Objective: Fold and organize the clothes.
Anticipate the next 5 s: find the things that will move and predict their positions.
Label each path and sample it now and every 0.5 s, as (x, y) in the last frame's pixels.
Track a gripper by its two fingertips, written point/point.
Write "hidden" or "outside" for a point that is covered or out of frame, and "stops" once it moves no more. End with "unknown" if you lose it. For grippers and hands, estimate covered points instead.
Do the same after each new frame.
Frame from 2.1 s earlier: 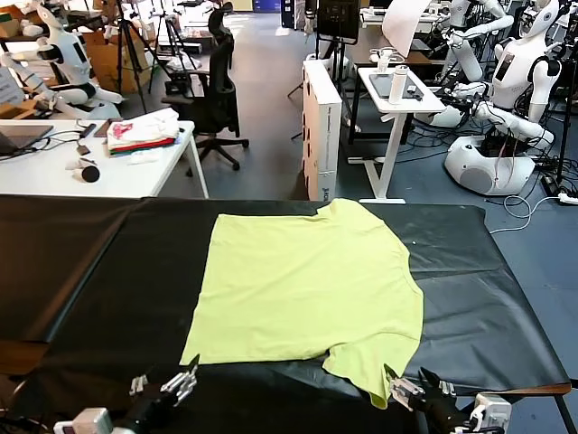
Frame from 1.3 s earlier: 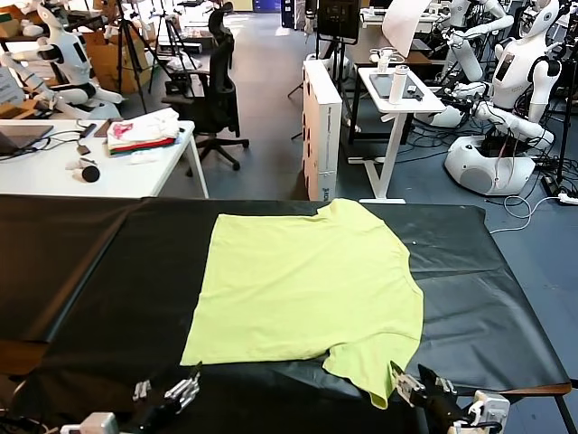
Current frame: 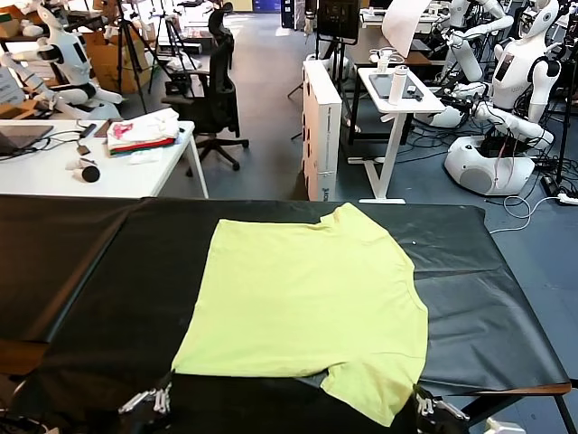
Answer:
yellow-green T-shirt: (312, 307) (313, 297) (311, 275) (307, 268) (307, 268) (307, 268) (307, 268) (308, 269) (307, 273) (301, 292) (300, 293)
robot's left gripper: (175, 363)/(178, 363) (174, 324)/(178, 323) (182, 289)/(185, 288) (187, 278)/(190, 277) (187, 275)/(196, 273) (175, 294)/(208, 290) (180, 310)/(214, 306) (199, 313)/(207, 312) (190, 318)/(193, 318) (175, 341)/(179, 341) (154, 351)/(192, 352)
robot's right gripper: (412, 353)/(408, 353) (406, 305)/(403, 304) (399, 270)/(396, 270) (391, 268)/(388, 268) (403, 264)/(385, 264) (429, 290)/(395, 295) (426, 302)/(394, 307) (414, 306)/(411, 306) (421, 325)/(418, 325) (417, 335)/(412, 336) (432, 310)/(395, 315)

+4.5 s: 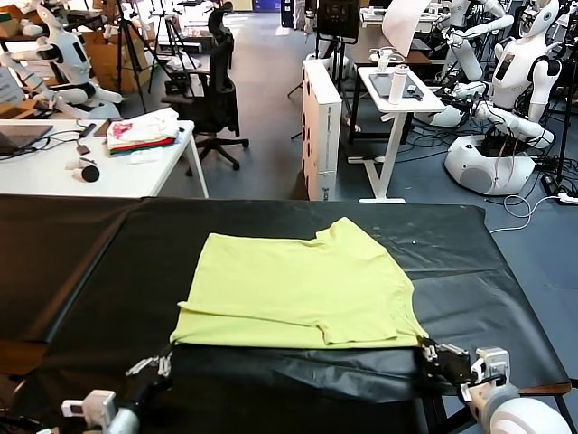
robot's left gripper: (175, 341)/(179, 341) (154, 351)/(192, 352) (151, 303)/(187, 297) (172, 259)/(203, 253) (183, 236)/(211, 232) (186, 237)/(213, 234) (192, 239)/(219, 236) (208, 240)/(216, 240) (209, 236)/(213, 236) (201, 238)/(205, 237) (197, 251)/(201, 251)
robot's right gripper: (417, 335)/(412, 336) (432, 310)/(395, 315) (422, 255)/(389, 259) (395, 234)/(366, 237) (388, 226)/(360, 229) (387, 231)/(359, 234) (383, 232)/(358, 235) (370, 234)/(366, 234) (369, 225)/(367, 225) (380, 230)/(377, 230) (394, 257)/(391, 257)

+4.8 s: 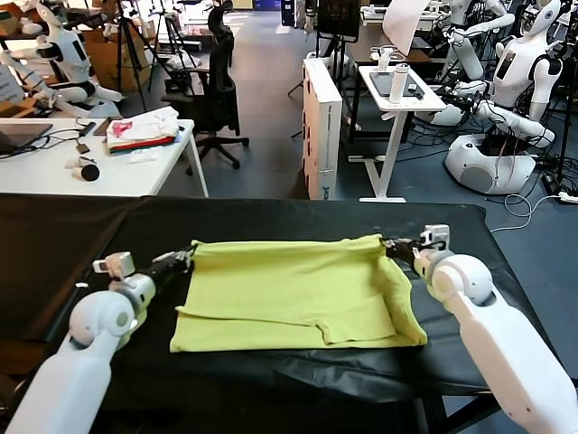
yellow-green T-shirt: (297, 295) (297, 301) (298, 307) stops
robot's left gripper: (196, 245)/(200, 244) (197, 270)/(201, 270) (191, 295)/(196, 295) (187, 312)/(193, 312) (154, 327)/(188, 324) (157, 294)/(190, 288) (177, 273)/(208, 269) (193, 279)/(215, 276) (201, 277)/(203, 276) (194, 277)/(197, 277) (176, 281)/(206, 276)
robot's right gripper: (390, 245)/(387, 245) (398, 273)/(396, 274) (399, 294)/(396, 294) (395, 303)/(391, 303) (418, 283)/(385, 287) (425, 266)/(393, 267) (419, 270)/(388, 270) (409, 272)/(393, 272) (404, 273)/(401, 273) (402, 270)/(398, 270) (421, 248)/(390, 250)

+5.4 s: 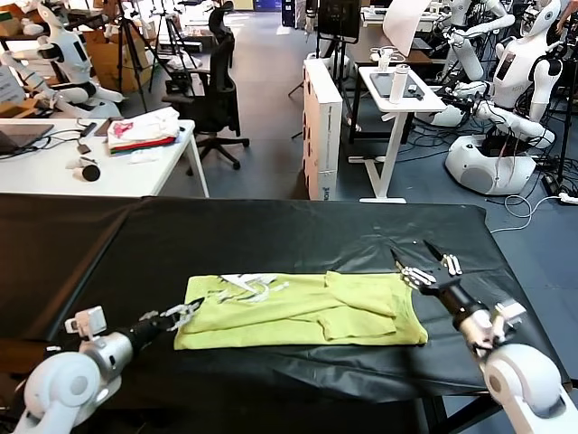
yellow-green T-shirt: (299, 310) (299, 310) (299, 310) (299, 310) (299, 310) (298, 310) (260, 310) (276, 308) (291, 306) (302, 306) (308, 307)
robot's left gripper: (181, 303)/(207, 297) (183, 314)/(208, 307) (194, 317)/(218, 309) (180, 310)/(205, 301) (197, 317)/(221, 309) (205, 311)/(208, 310) (160, 299)/(164, 299) (205, 298)/(209, 297) (275, 294)/(278, 294) (314, 294)/(318, 294) (335, 295)/(338, 294)
robot's right gripper: (430, 244)/(397, 253) (432, 261)/(397, 270) (430, 263)/(395, 273) (429, 266)/(394, 275) (428, 266)/(393, 275) (425, 268)/(390, 277) (423, 268)/(388, 276) (429, 277)/(393, 284) (435, 288)/(398, 293) stops

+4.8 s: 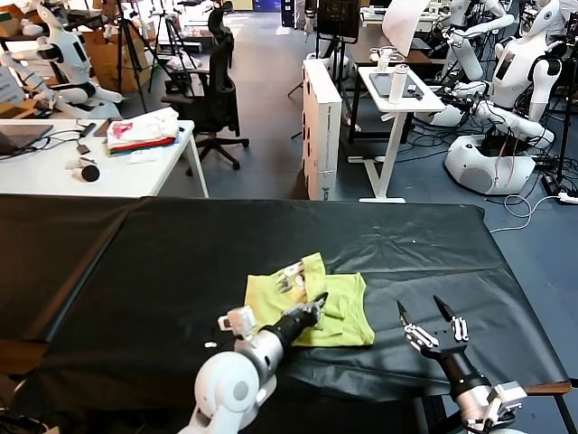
robot's left gripper: (328, 293)/(331, 293) (337, 300)/(341, 299) (330, 314)/(360, 309) (341, 319)/(373, 319) (334, 276)/(366, 278) (247, 257)/(281, 269) (224, 255)/(258, 270) (209, 257)/(243, 270) (211, 280)/(242, 286) (236, 289)/(263, 289) (251, 291)/(277, 289)
robot's right gripper: (435, 292)/(398, 297) (435, 292)/(398, 296) (429, 290)/(392, 296) (412, 285)/(377, 298) (401, 282)/(367, 298) (372, 286)/(342, 309) (380, 283)/(349, 301) (404, 276)/(371, 287) (423, 272)/(387, 280) (426, 277)/(389, 284) (425, 278)/(388, 286)

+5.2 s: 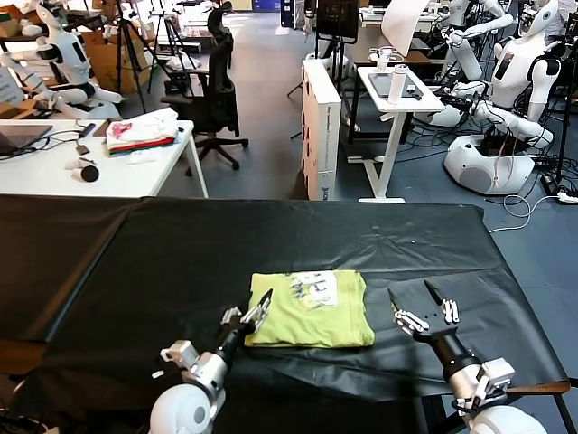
yellow-green T-shirt: (309, 309) (309, 309) (309, 310) (305, 310) (274, 309) (238, 304) (240, 296) (242, 288) (254, 296) (258, 298) (262, 298)
robot's left gripper: (252, 292)/(276, 289) (249, 295)/(273, 290) (251, 299)/(270, 295) (259, 299)/(263, 298) (236, 293)/(239, 293) (171, 277)/(174, 276) (158, 248)/(161, 248) (272, 267)/(275, 267) (271, 270)/(300, 268) (239, 260)/(270, 263) (229, 264)/(261, 268)
robot's right gripper: (425, 278)/(388, 285) (424, 278)/(387, 286) (423, 278)/(386, 285) (422, 277)/(385, 285) (421, 276)/(384, 283) (421, 272)/(384, 279) (422, 277)/(386, 283) (416, 281)/(380, 288) (380, 287)/(348, 295) (327, 300)/(298, 303) (310, 297)/(299, 298)

